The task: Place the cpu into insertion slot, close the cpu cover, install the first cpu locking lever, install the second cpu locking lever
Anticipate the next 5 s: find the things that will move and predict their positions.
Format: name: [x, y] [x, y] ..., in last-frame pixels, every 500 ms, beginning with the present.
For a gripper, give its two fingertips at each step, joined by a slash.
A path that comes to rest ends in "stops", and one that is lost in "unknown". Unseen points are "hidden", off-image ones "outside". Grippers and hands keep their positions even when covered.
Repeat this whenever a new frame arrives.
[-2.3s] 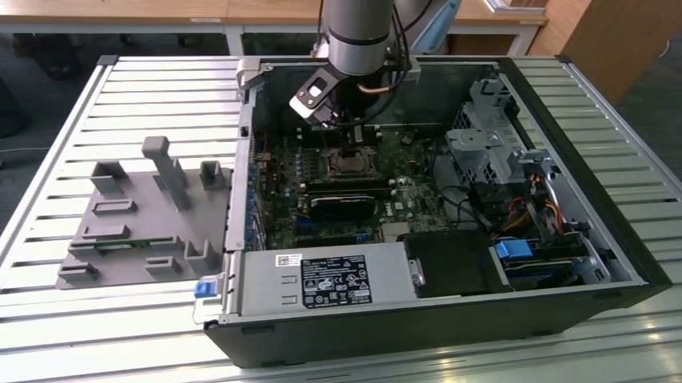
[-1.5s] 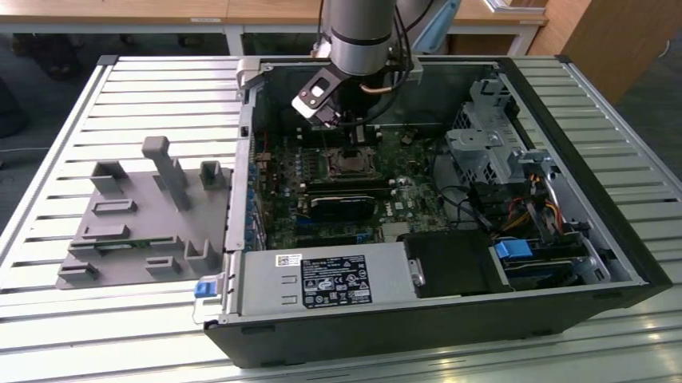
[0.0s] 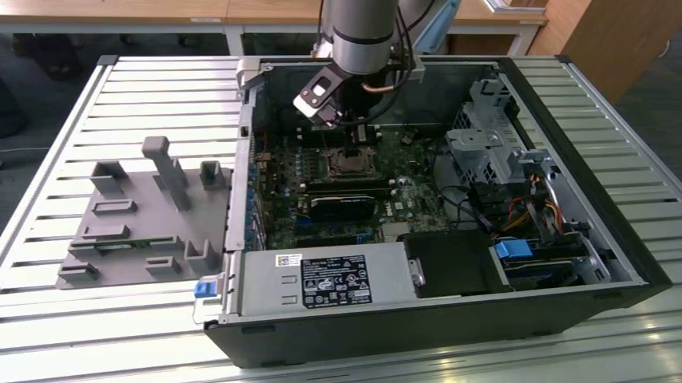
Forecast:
gripper: [356, 175]/[356, 175] [356, 175]/[356, 174] [356, 173]/[356, 173] [356, 173]/[356, 172] [356, 170]/[356, 170] [356, 169]/[356, 168] [356, 167]/[356, 166] [356, 164]/[356, 164] [356, 162]/[356, 162] stops

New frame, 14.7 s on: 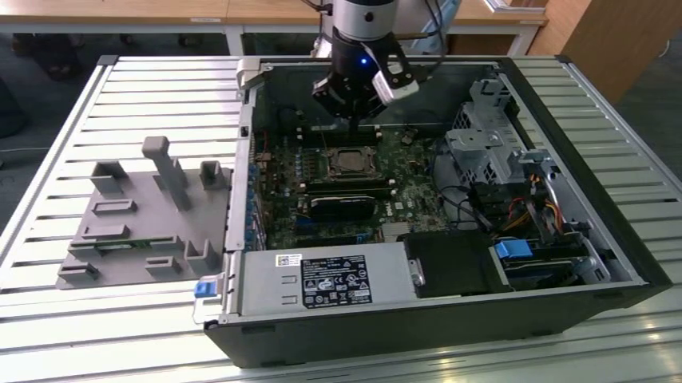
gripper: [356, 155]/[355, 155] [350, 156]/[350, 156] [346, 157]/[345, 157] [342, 157]/[342, 157] [333, 158]/[333, 158] [328, 158]/[327, 158] [322, 157]/[322, 157] [317, 156]/[317, 156] stops

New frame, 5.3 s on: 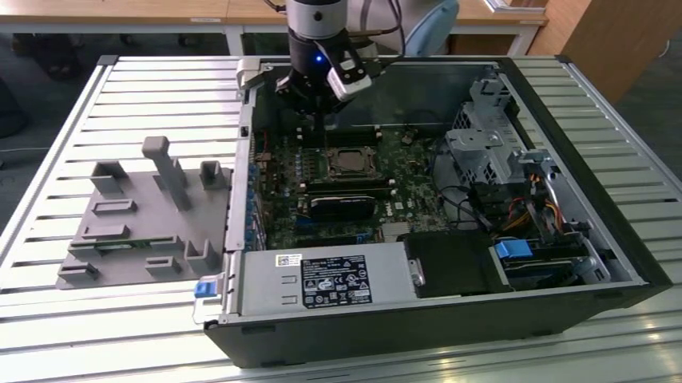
metal CPU locking lever: [326, 135] [337, 138] [344, 140] stops
gripper: [321, 151]/[321, 151] [330, 150]/[329, 150] [342, 150]/[342, 150] [343, 149]/[342, 149] [346, 151]/[346, 151] [350, 153]/[350, 153] [351, 154]/[351, 154] [353, 154]/[353, 154] stops

